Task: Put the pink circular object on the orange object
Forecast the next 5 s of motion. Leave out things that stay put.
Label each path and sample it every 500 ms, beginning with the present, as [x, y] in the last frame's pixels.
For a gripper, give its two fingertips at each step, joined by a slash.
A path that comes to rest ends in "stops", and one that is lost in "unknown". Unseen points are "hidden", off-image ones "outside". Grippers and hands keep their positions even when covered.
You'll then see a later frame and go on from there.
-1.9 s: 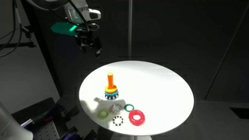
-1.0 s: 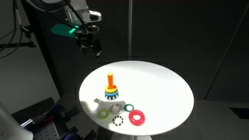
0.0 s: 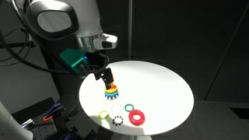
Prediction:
gripper: [108, 89]/[98, 80] [113, 105]/[104, 92] [117, 110]/[109, 95] [118, 110]/[110, 95] [127, 110]/[119, 95] [136, 118]/[128, 102] [144, 124]/[135, 108] [149, 126]/[140, 111] [148, 128]/[139, 114] stops

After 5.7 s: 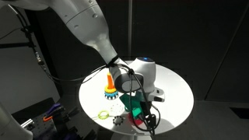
pink ring: [136, 118] [137, 119] [138, 120] [139, 120] [140, 120] [140, 121] [139, 123] [139, 125] [140, 119] [140, 104] [135, 89]
gripper: [148, 129]/[138, 117] [146, 128]/[140, 121] [144, 124]/[143, 122] [145, 123]/[143, 121] [148, 127]/[140, 118] [148, 131]/[138, 118] [147, 134]/[139, 122] [144, 132]/[141, 127] [147, 126]/[143, 122] [146, 111]/[143, 108] [141, 95]/[138, 93]

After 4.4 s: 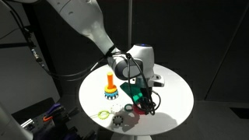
pink ring: [140, 107] [136, 92] [131, 80] [127, 71] [121, 68] [117, 69] [116, 69] [115, 65] stops
gripper: [147, 114]/[143, 111] [142, 98]/[139, 95] [138, 85]/[135, 83] [134, 76]/[130, 74] [127, 72]/[124, 71] [122, 73]/[119, 72] [122, 73]/[119, 72] [121, 68]/[118, 67] [118, 67]/[115, 66] [119, 69]/[115, 67] [121, 70]/[117, 69]

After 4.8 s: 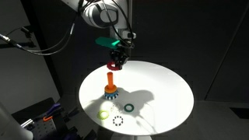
pink ring: [114, 66] [114, 67] [114, 67] [113, 68] [113, 68] [113, 69] [112, 70] [111, 71] stops
gripper: [120, 70]/[117, 68] [120, 71]/[117, 69] [120, 71]/[117, 70] [120, 72]/[117, 70] [120, 72]/[117, 71] [119, 72]/[116, 71] [118, 74]/[115, 72] [118, 74]/[114, 73] stops

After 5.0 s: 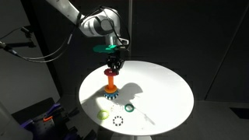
gripper: [118, 75]/[114, 74] [118, 75]/[114, 75] [120, 75]/[111, 73] [120, 75]/[110, 73] [120, 74]/[110, 72] [118, 72]/[108, 70] [117, 73]/[107, 70] [119, 73]/[109, 70] [119, 74]/[109, 72] [119, 76]/[109, 73] [119, 77]/[108, 75]

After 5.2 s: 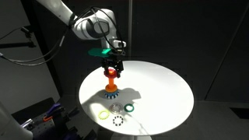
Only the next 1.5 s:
pink ring: [111, 73] [111, 77] [111, 83] [111, 86]

